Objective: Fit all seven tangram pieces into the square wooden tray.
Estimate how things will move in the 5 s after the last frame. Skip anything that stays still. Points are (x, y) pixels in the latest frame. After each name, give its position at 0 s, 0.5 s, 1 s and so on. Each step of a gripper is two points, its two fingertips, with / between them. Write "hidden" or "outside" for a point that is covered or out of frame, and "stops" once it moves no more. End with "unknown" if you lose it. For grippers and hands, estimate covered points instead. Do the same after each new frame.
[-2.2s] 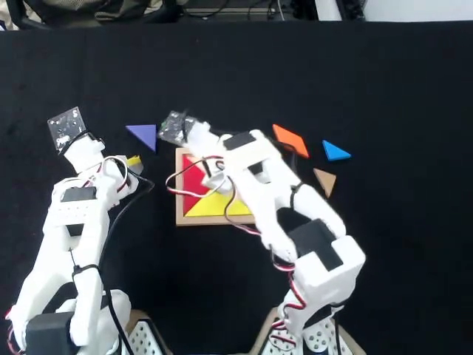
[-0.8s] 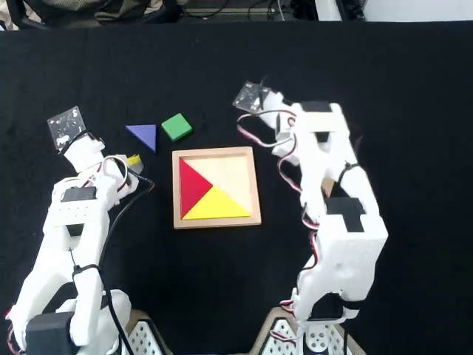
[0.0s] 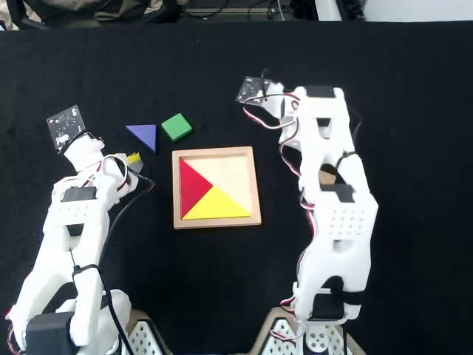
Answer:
orange parallelogram: hidden (291, 135) (292, 142) (293, 150) (294, 156) (295, 161) (295, 166) stops
right gripper: (289, 146)/(305, 132) (288, 144)/(304, 132) (287, 147)/(304, 137) (286, 150)/(304, 143) (286, 153)/(305, 148) (286, 157)/(305, 151) (285, 160)/(304, 154) (281, 161)/(301, 154) (284, 160)/(304, 153) stops

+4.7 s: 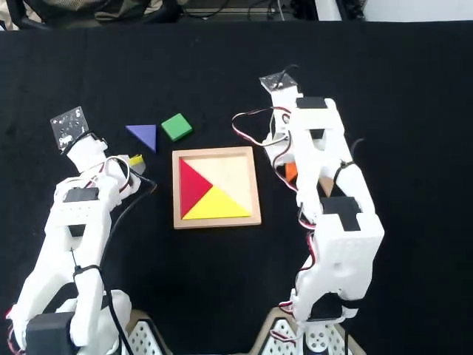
right gripper: (288, 159)/(307, 153) (286, 157)/(306, 151) (284, 164)/(303, 158) (278, 157)/(299, 151) (272, 163)/(294, 156) (272, 166)/(295, 159) (273, 164)/(296, 157) (279, 166)/(299, 159) stops

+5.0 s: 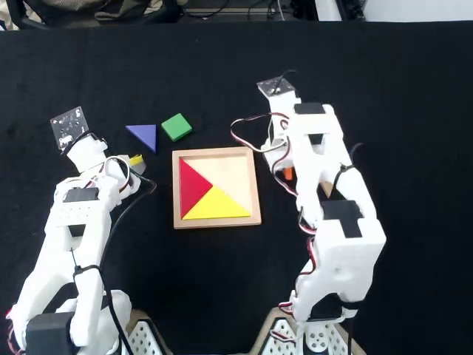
orange parallelogram: (290, 163) (286, 162) (267, 158) (245, 159) hidden hidden hidden (241, 180) hidden hidden hidden
right gripper: (282, 165)/(299, 160) (279, 164)/(296, 159) (259, 160)/(276, 157) (237, 167)/(253, 163) (234, 185)/(251, 179) (236, 183)/(252, 178) (237, 184)/(252, 176) (240, 187)/(250, 174) (242, 189)/(248, 174) (242, 191)/(247, 175) (239, 186)/(244, 170)

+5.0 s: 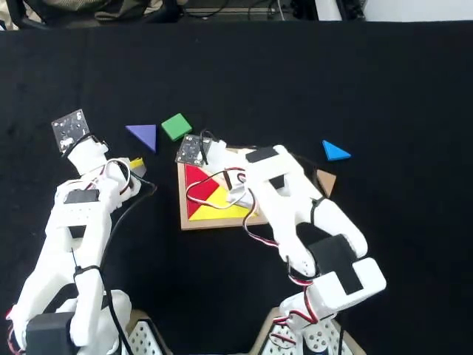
orange parallelogram: hidden (234, 173) (234, 171) (233, 165) (231, 166) (228, 167) (226, 167) (225, 169) (224, 172) (242, 182) (248, 190)
right gripper: (239, 186)/(244, 170) (238, 182)/(245, 166) (240, 180)/(249, 164) (243, 174)/(253, 161) (238, 174)/(247, 162) (232, 173)/(241, 162) (226, 173)/(235, 161) (219, 176)/(229, 165) (213, 179)/(222, 169) (231, 176)/(240, 166) (243, 191)/(251, 181)

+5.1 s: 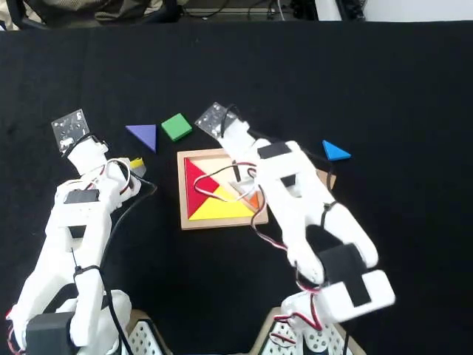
left gripper: (131, 163)/(141, 160) (131, 163)/(141, 160) (131, 163)/(141, 160) (107, 171)/(117, 168) (82, 179)/(93, 176) (63, 185)/(73, 183) (63, 186)/(73, 184) (63, 188)/(73, 185) (87, 164)/(98, 162) (117, 135)/(129, 133) (125, 133)/(142, 131)
right gripper: (245, 195)/(253, 186) (239, 186)/(248, 177) (239, 188)/(248, 179) (208, 175)/(217, 166) (177, 163)/(187, 153) (152, 154)/(163, 142) (151, 156)/(162, 144) (150, 159)/(161, 145) (173, 137)/(185, 124) (203, 109)/(216, 98) (236, 123)/(250, 115)

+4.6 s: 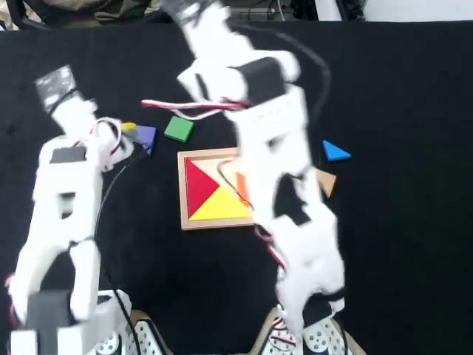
purple triangle: (145, 137) (146, 141) (146, 146) (147, 160) (149, 166) (152, 166) (151, 169) hidden (154, 160) hidden hidden
left gripper: (123, 129)/(135, 127) (126, 133)/(143, 132) (129, 138)/(152, 136) (116, 149)/(144, 151) (109, 167)/(143, 172) (105, 189)/(147, 197) (137, 184)/(164, 186) (157, 179)/(183, 181) (110, 150)/(125, 147) (66, 204)/(77, 202) (75, 223)/(84, 220)
right gripper: (208, 103)/(222, 92) (243, 128)/(256, 121) (278, 152)/(291, 149) (262, 156)/(275, 152) (253, 157)/(267, 153) (250, 158)/(263, 154) (250, 158)/(263, 154) (250, 160)/(263, 155) (216, 162)/(228, 154) (158, 172)/(167, 158) (149, 182)/(159, 162)

